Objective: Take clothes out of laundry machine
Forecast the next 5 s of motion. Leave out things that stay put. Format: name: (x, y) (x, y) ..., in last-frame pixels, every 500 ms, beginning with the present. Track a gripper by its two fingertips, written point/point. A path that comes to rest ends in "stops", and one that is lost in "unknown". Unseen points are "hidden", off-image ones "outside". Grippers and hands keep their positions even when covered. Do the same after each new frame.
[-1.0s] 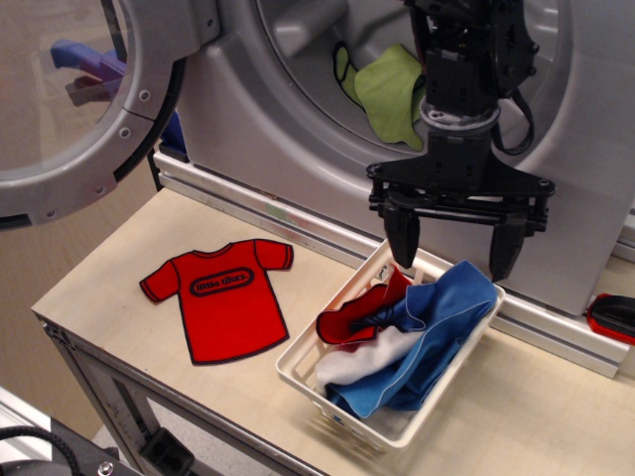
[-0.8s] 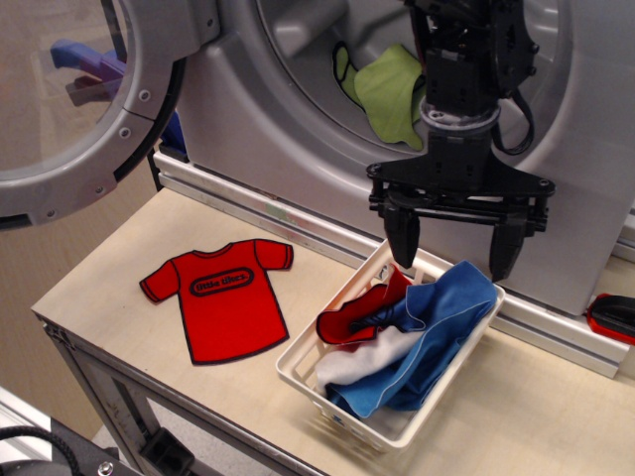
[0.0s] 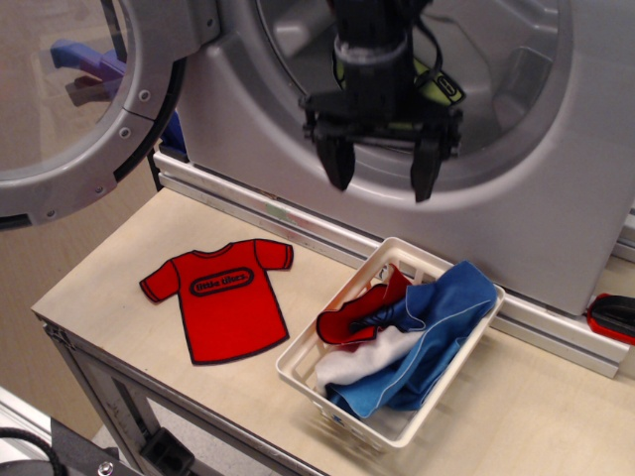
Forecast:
light green felt sock: (391, 91) (391, 91) (391, 91) (393, 91) (403, 87) (392, 106) (358, 173) (367, 222) (394, 277) (397, 287) (390, 328)
green sock with black outline: (397, 96) (397, 96) (397, 96) (397, 95) (399, 89) (393, 96) (375, 113) stops
black robot gripper: (341, 188)/(422, 200) (350, 129)/(427, 131) (346, 111)/(418, 115) (347, 128)/(413, 135) (367, 120)/(432, 125) (370, 141)/(403, 145) (342, 209)/(352, 210) (341, 259)/(353, 260) (364, 296)/(377, 297) (335, 279)/(391, 295) (324, 241)/(412, 264)

